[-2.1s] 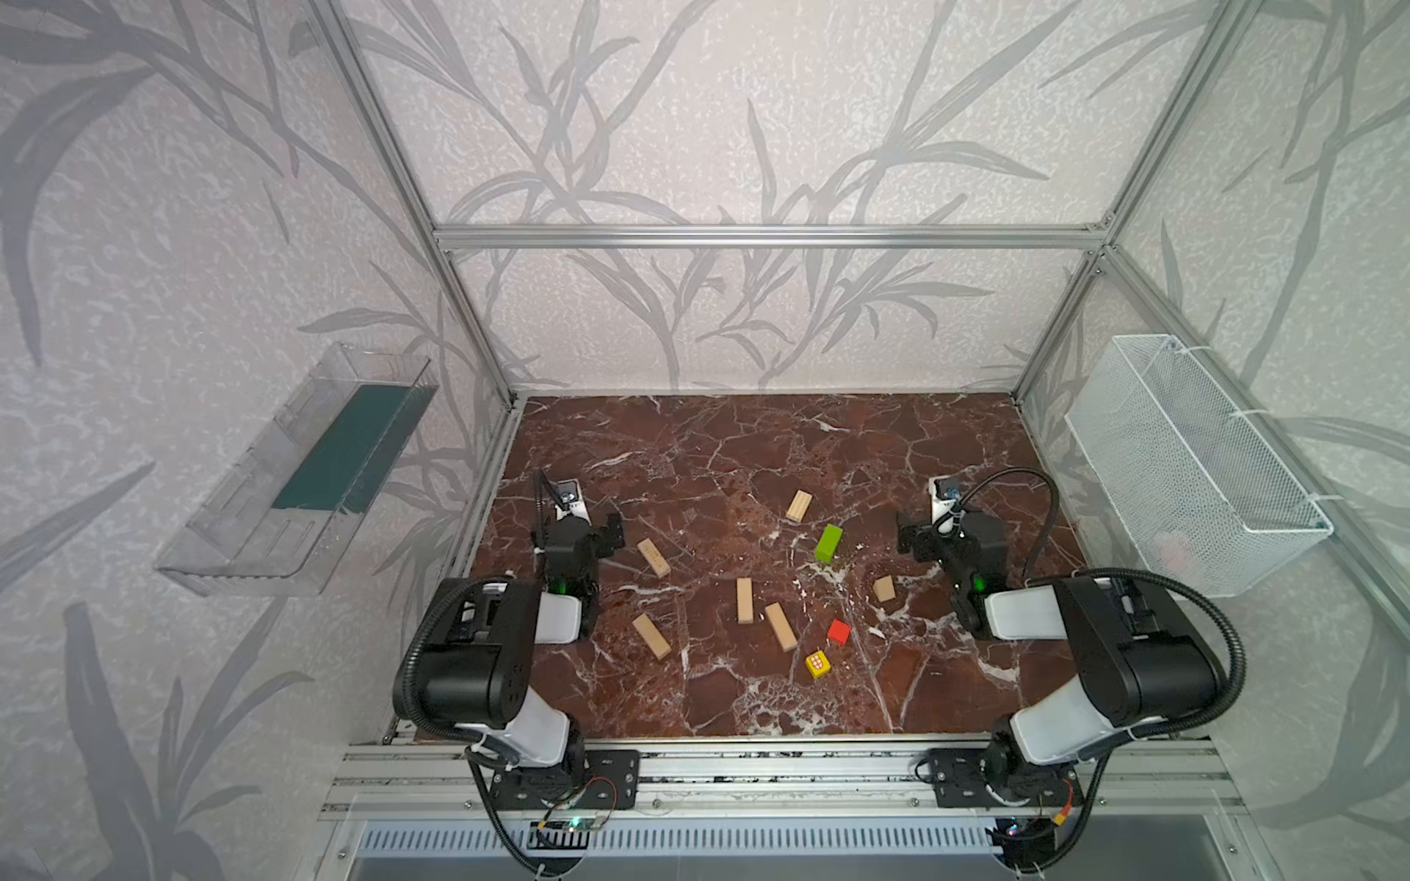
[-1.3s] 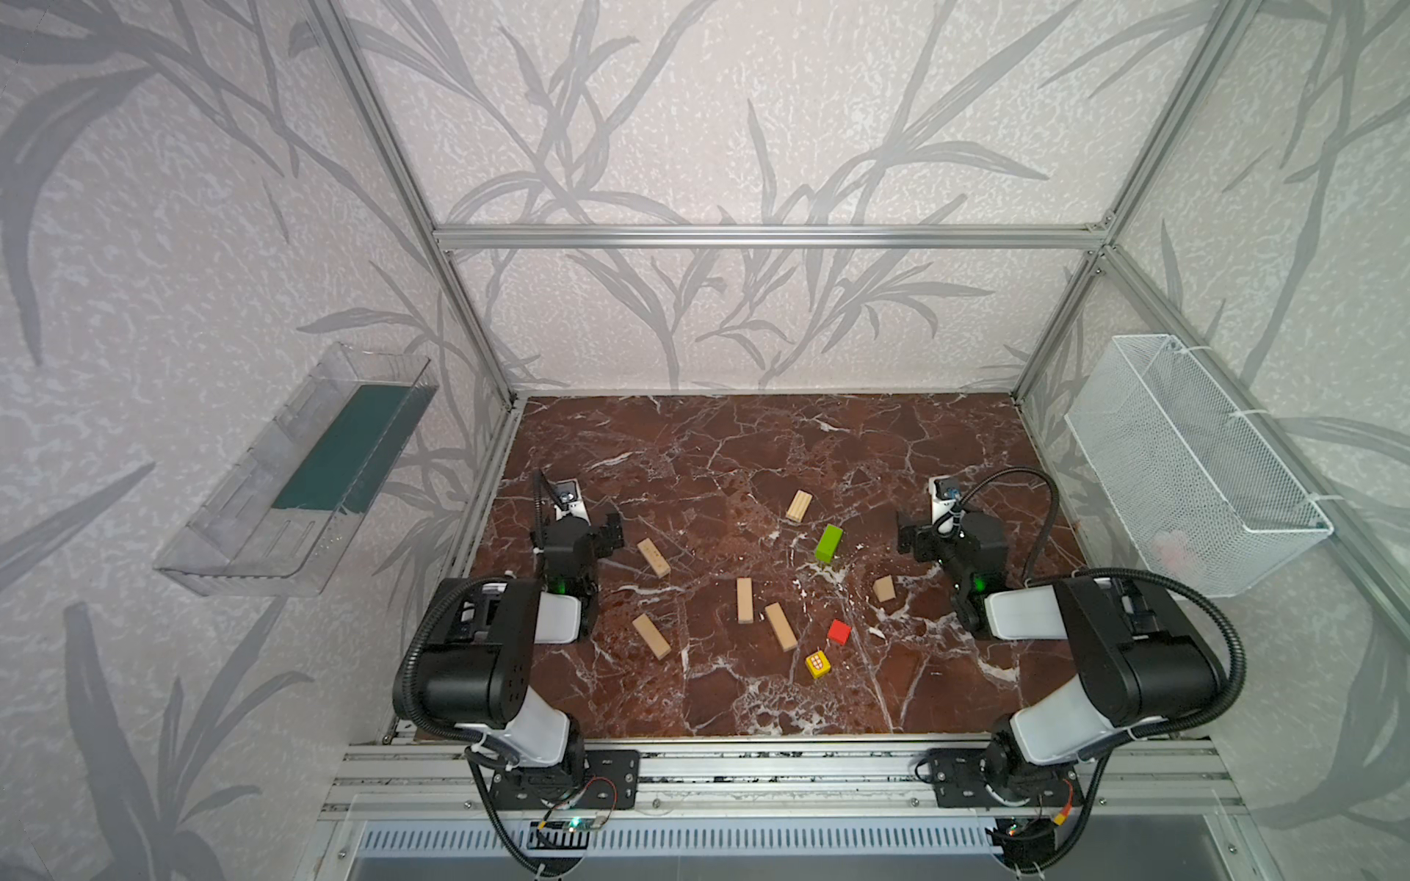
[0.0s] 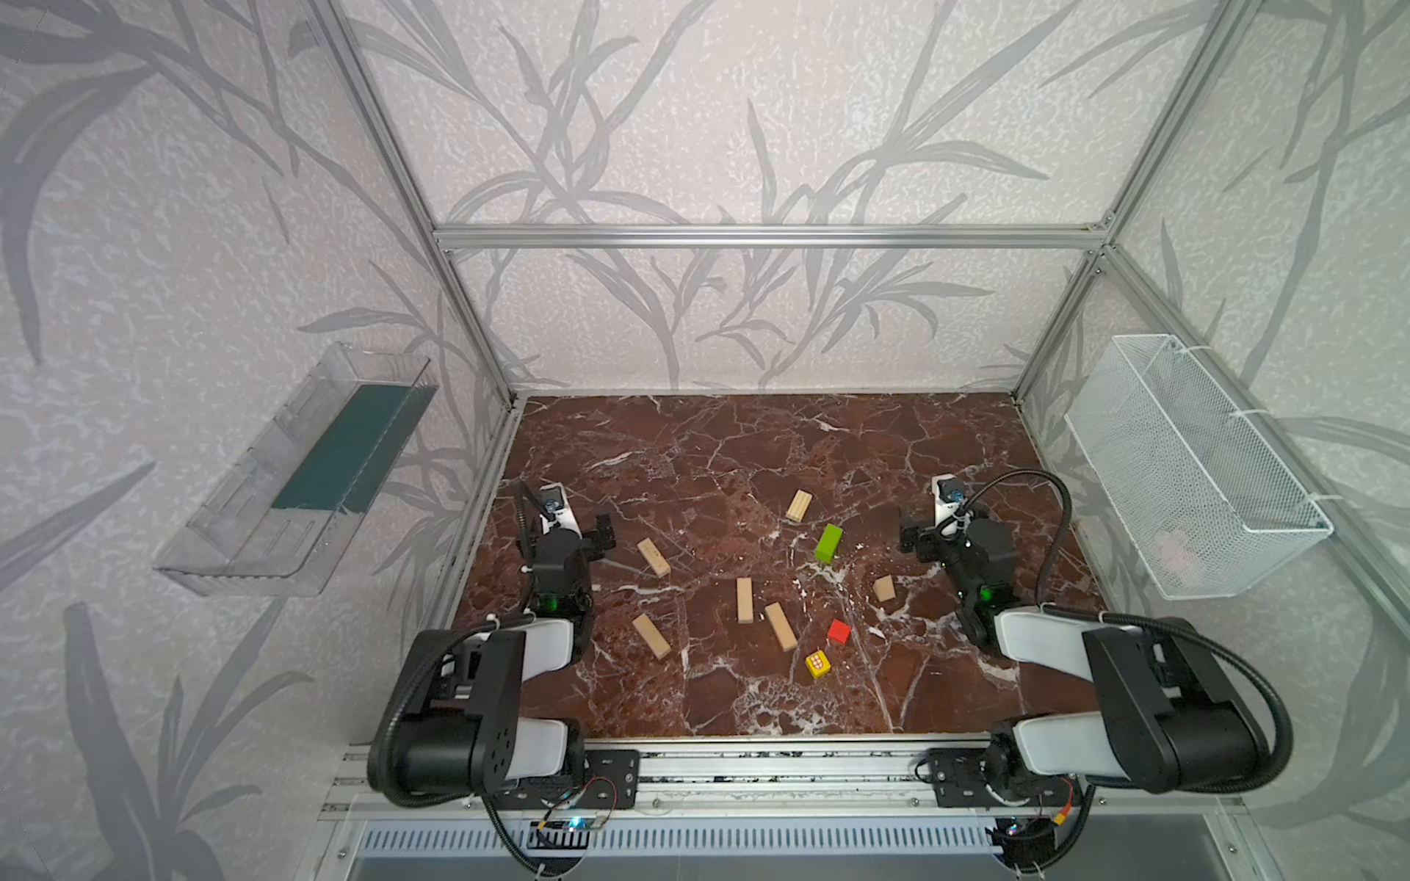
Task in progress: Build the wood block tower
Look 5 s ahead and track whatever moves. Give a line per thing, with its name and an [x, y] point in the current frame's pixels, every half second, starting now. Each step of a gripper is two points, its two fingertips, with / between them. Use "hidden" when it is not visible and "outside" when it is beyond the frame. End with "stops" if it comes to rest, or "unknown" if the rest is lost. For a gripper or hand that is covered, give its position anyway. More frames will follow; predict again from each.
long plain wood block: [745, 599] [745, 599] [745, 599] [745, 599] [745, 599] [745, 599] [745, 599] hidden hidden [754, 565] [754, 566]
robot's left gripper: [536, 518]/[592, 505] [526, 506]/[580, 481] [577, 530]/[617, 497] [663, 589]/[710, 571] [722, 598]/[762, 594] [731, 602]/[760, 601] [736, 605]/[750, 605] [733, 589]/[743, 589] [745, 567]/[754, 567] stops
robot's right gripper: [901, 508]/[956, 498] [900, 494]/[950, 496] [867, 503]/[910, 513] [822, 579]/[871, 567] [823, 595]/[871, 582] [822, 584]/[871, 571] stops

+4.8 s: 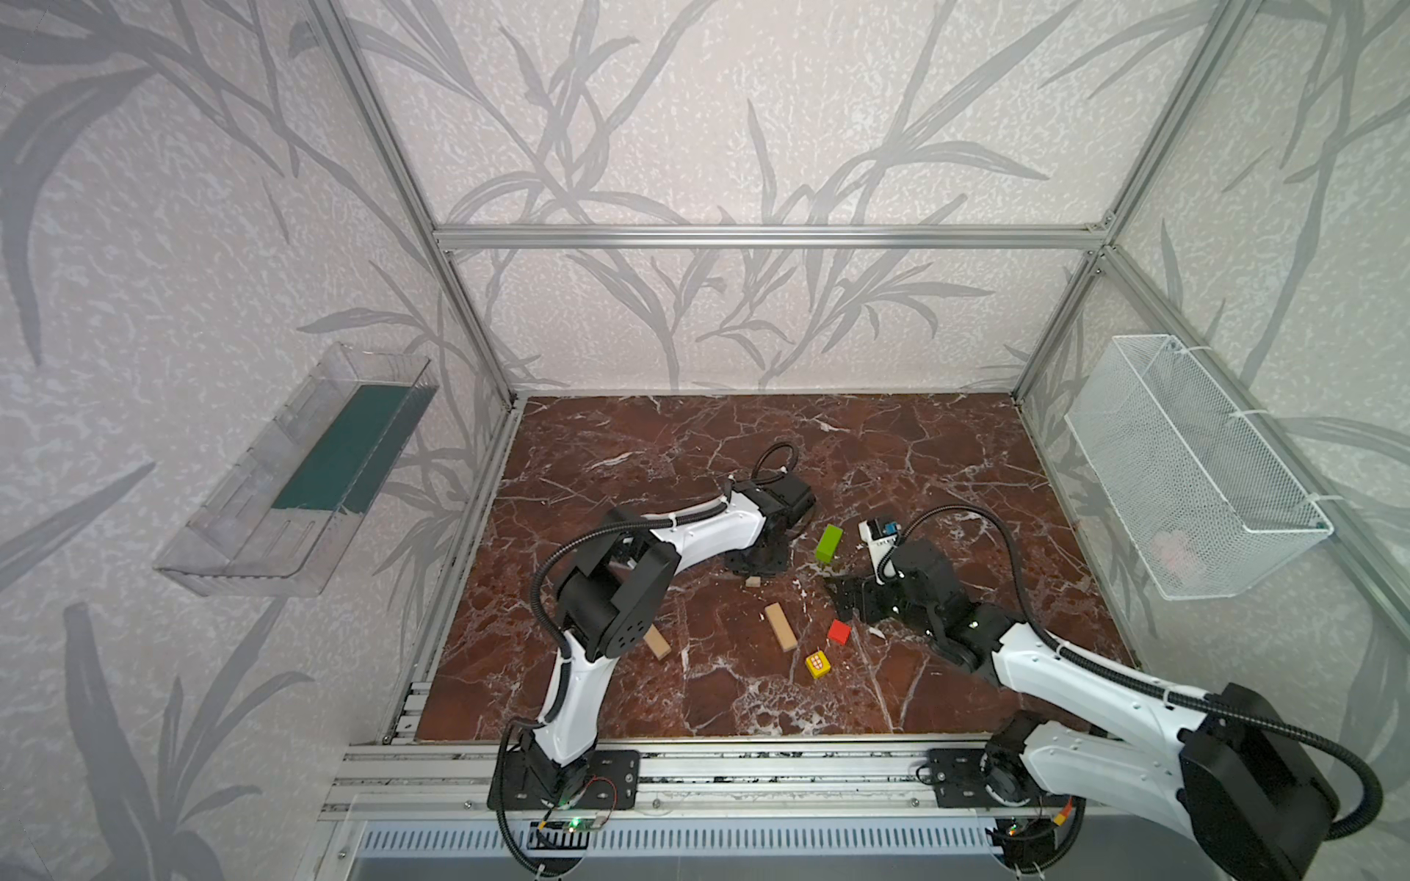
long plain wood block: [780, 626] [780, 626] [780, 626] [780, 626] hidden hidden hidden hidden hidden hidden [771, 568]
robot's left gripper: [749, 570]/[762, 570] [743, 567]/[767, 569] [713, 578]/[748, 578] [686, 595]/[723, 592] [678, 602]/[716, 597] [678, 602]/[716, 597] [677, 602]/[715, 596] [682, 598]/[720, 592] [691, 586]/[727, 577] stops
robot's right gripper: [824, 581]/[873, 567] [828, 582]/[876, 567] [826, 579]/[872, 562] [780, 637]/[811, 613] [771, 636]/[796, 621] [775, 634]/[797, 622] [778, 630]/[793, 623] [786, 606]/[801, 601] [775, 569]/[790, 568] stops

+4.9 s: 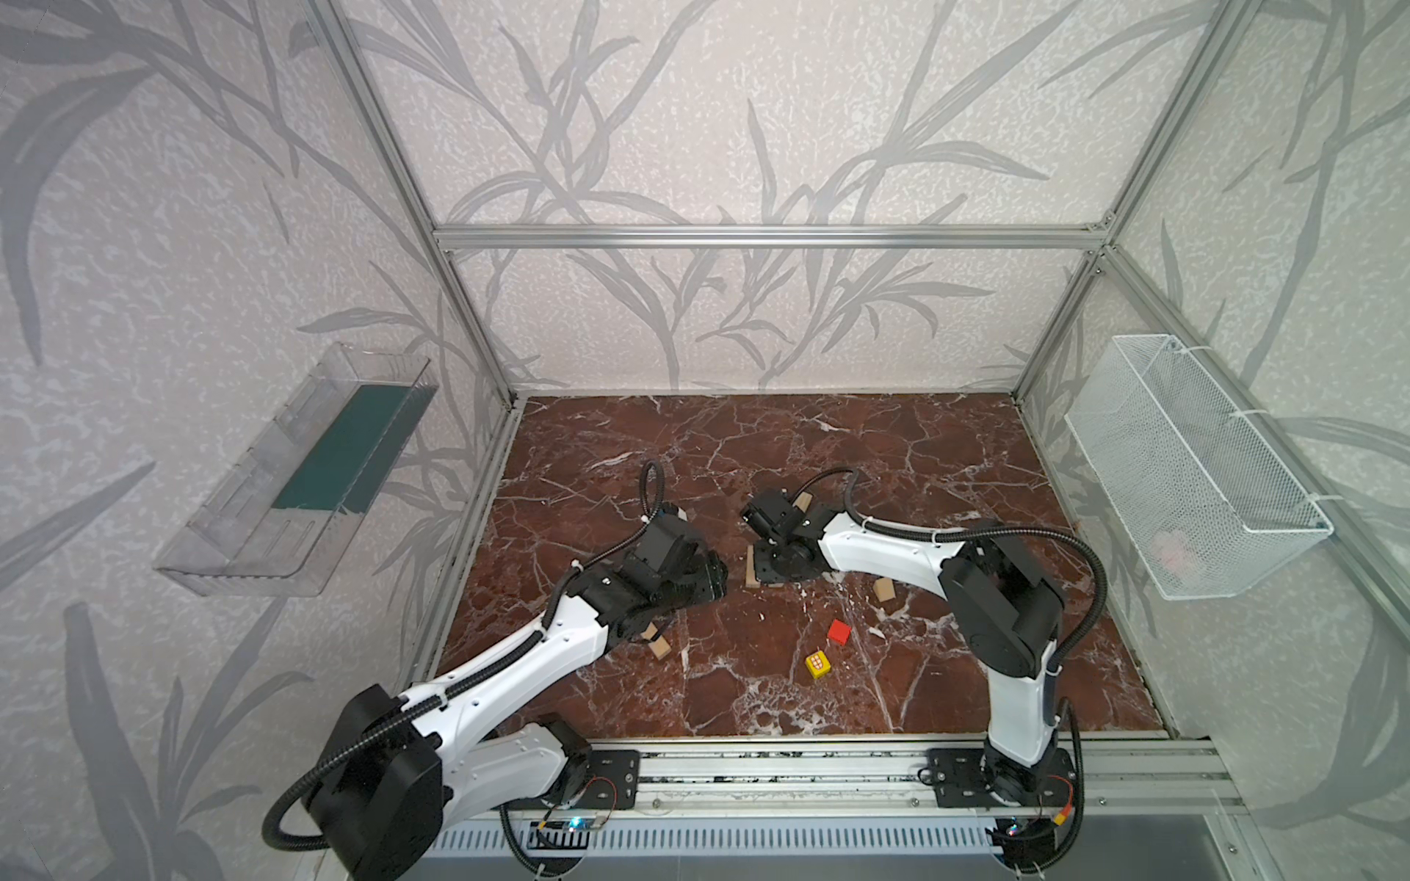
robot's left gripper: [689, 580]/[725, 570] [688, 580]/[725, 570] [694, 576]/[728, 566] [698, 576]/[730, 567] [698, 576]/[730, 567] [697, 576]/[730, 567] [697, 577]/[730, 568] [703, 572]/[735, 563] [710, 563]/[742, 555] stops

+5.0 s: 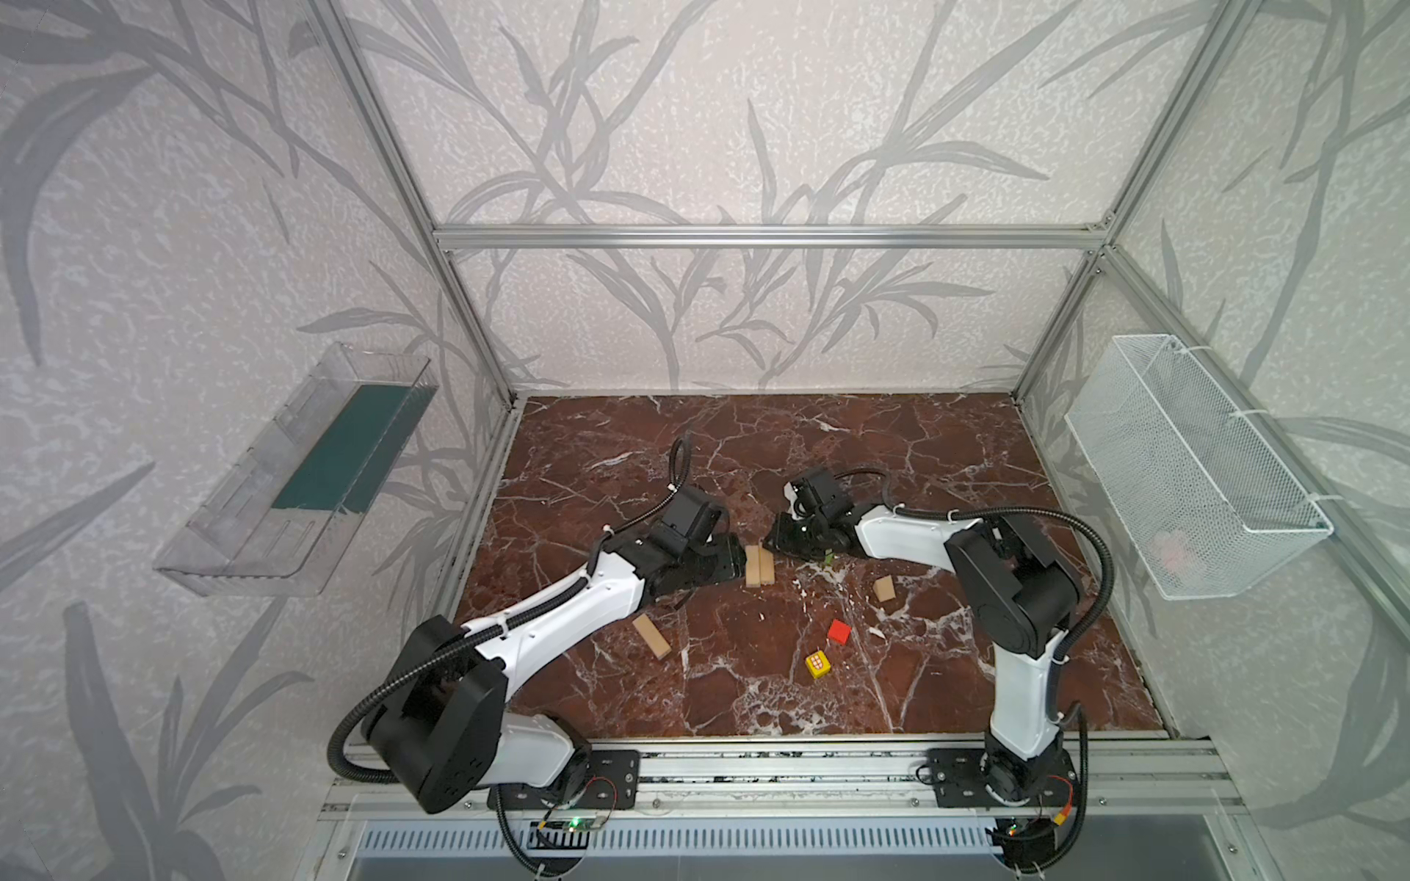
long plain wood block: hidden hidden hidden hidden hidden hidden [654, 557] [654, 557] [659, 560] [700, 565] [740, 566]
robot's left gripper: [712, 564]/[744, 557] [712, 564]/[744, 557] [712, 564]/[743, 557] [708, 564]/[740, 556] [660, 565]/[697, 551] [645, 573]/[676, 559] [647, 565]/[669, 553] [654, 560]/[666, 554] [658, 564]/[667, 561] [700, 566]/[710, 564] [742, 565]/[752, 565]
robot's right gripper: [763, 543]/[773, 546] [768, 550]/[780, 555] [765, 553]/[777, 557] [764, 556]/[778, 561] [784, 569]/[808, 567] [792, 594]/[819, 580] [791, 585]/[818, 569] [791, 584]/[819, 568] [792, 583]/[821, 566] [810, 571]/[843, 558] [810, 571]/[844, 557]

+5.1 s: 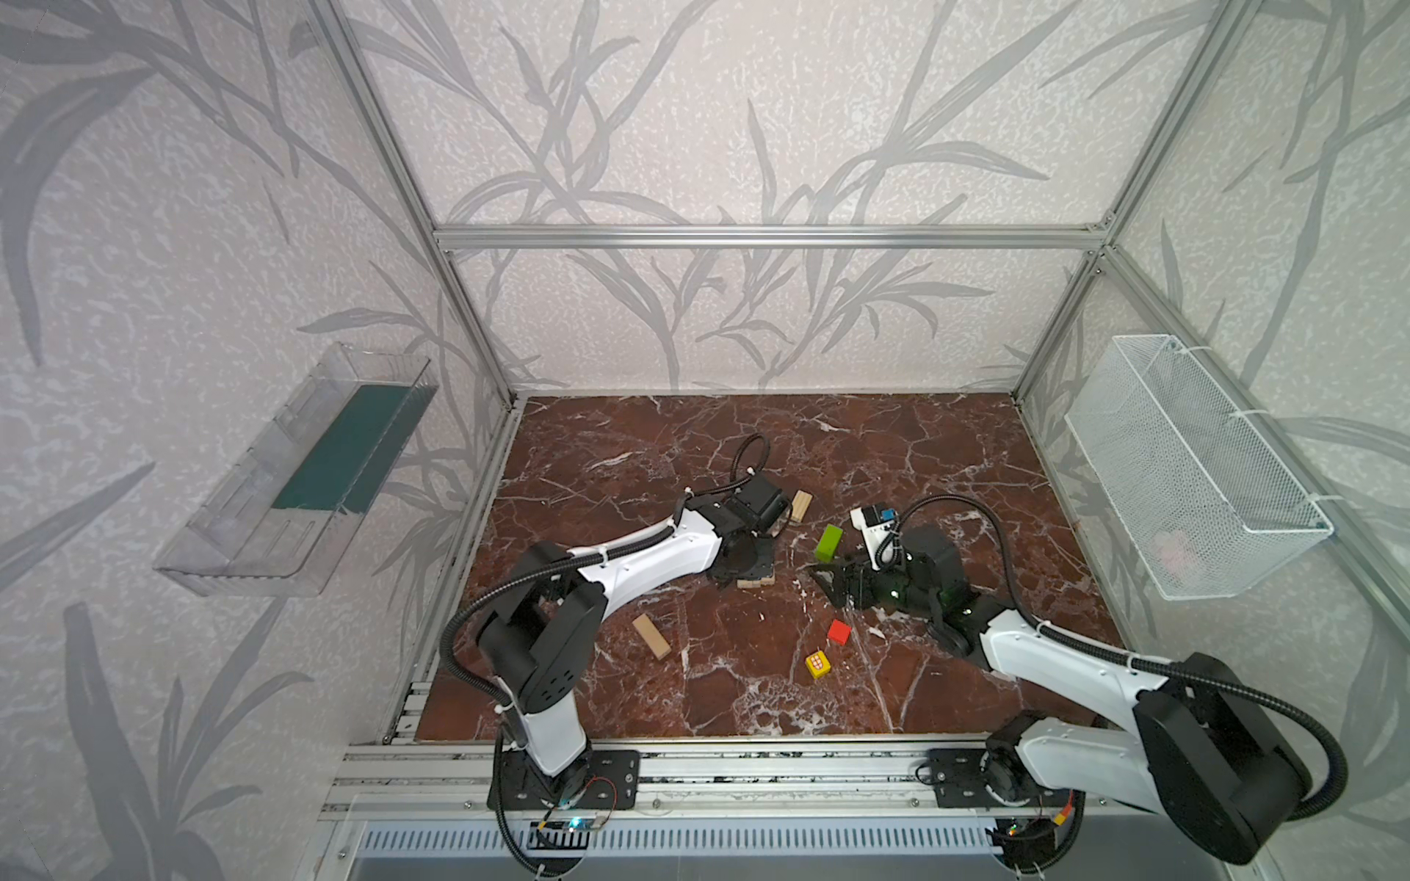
robot's left gripper: [744, 566]/[753, 566] [754, 562]/[763, 562] [750, 566]/[759, 566] [751, 561]/[760, 560] [750, 561]/[759, 561] [750, 563]/[759, 562] [750, 562]/[759, 562] [745, 562]/[763, 562] [746, 560]/[766, 559] [734, 546]/[762, 544] [699, 567]/[737, 566]

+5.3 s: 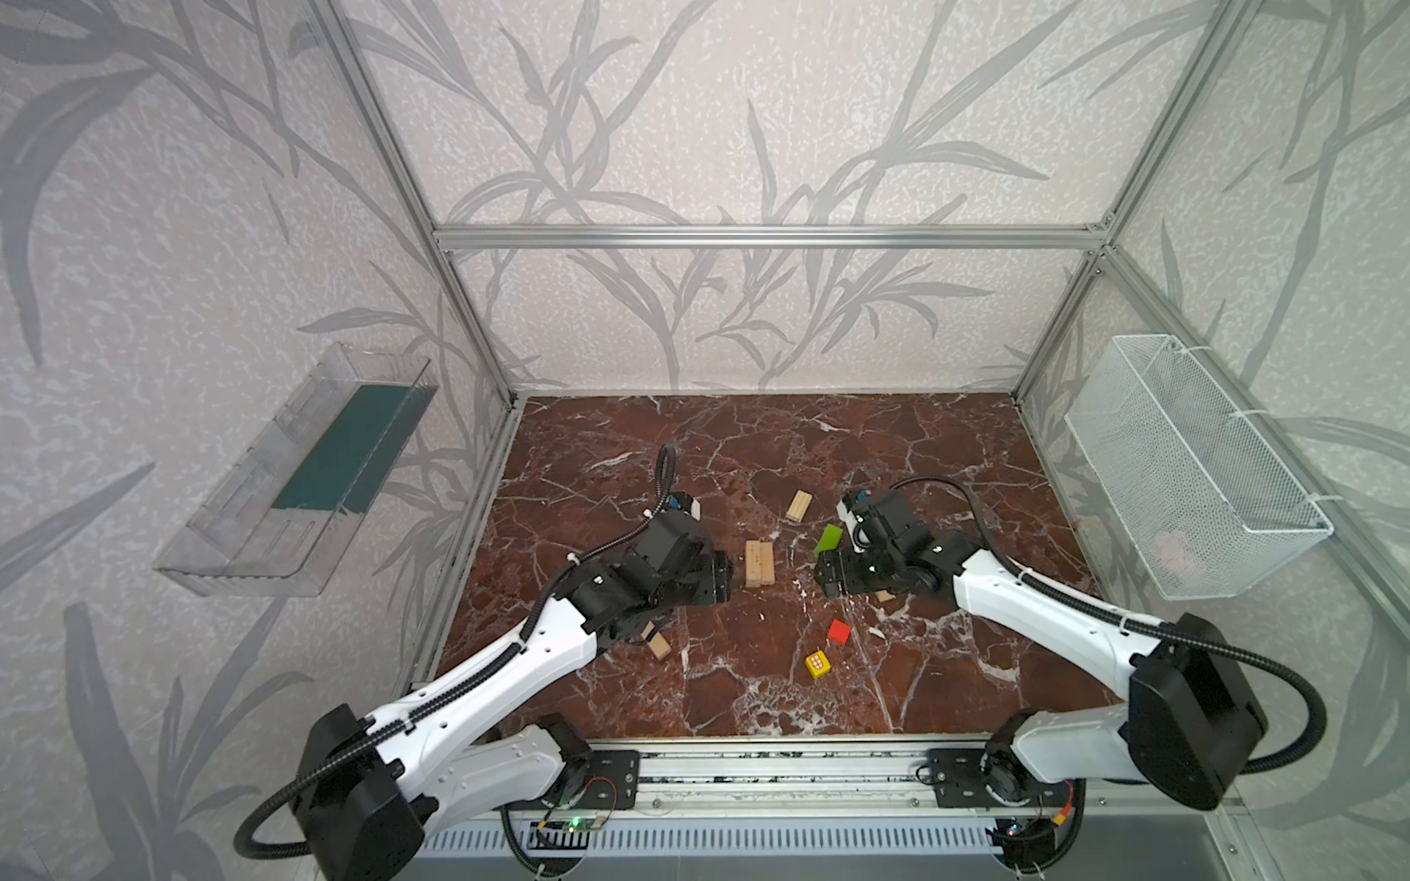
long plain wood block: [652, 637] [652, 637] [652, 637] [652, 637] hidden hidden [685, 632] hidden hidden hidden hidden
robot's left gripper: [689, 569]/[731, 568] [617, 596]/[664, 586] [559, 622]/[609, 603] [547, 632]/[599, 610] [543, 631]/[597, 609] [550, 629]/[602, 607] [578, 616]/[629, 597] [640, 596]/[688, 583] [671, 587]/[715, 575] stops
robot's right gripper: [813, 575]/[859, 568] [719, 642]/[755, 615] [654, 644]/[681, 619] [647, 651]/[667, 630] [648, 648]/[662, 632] [656, 649]/[666, 636] [709, 622]/[721, 612] [779, 566]/[793, 563] [774, 574]/[788, 571] stops

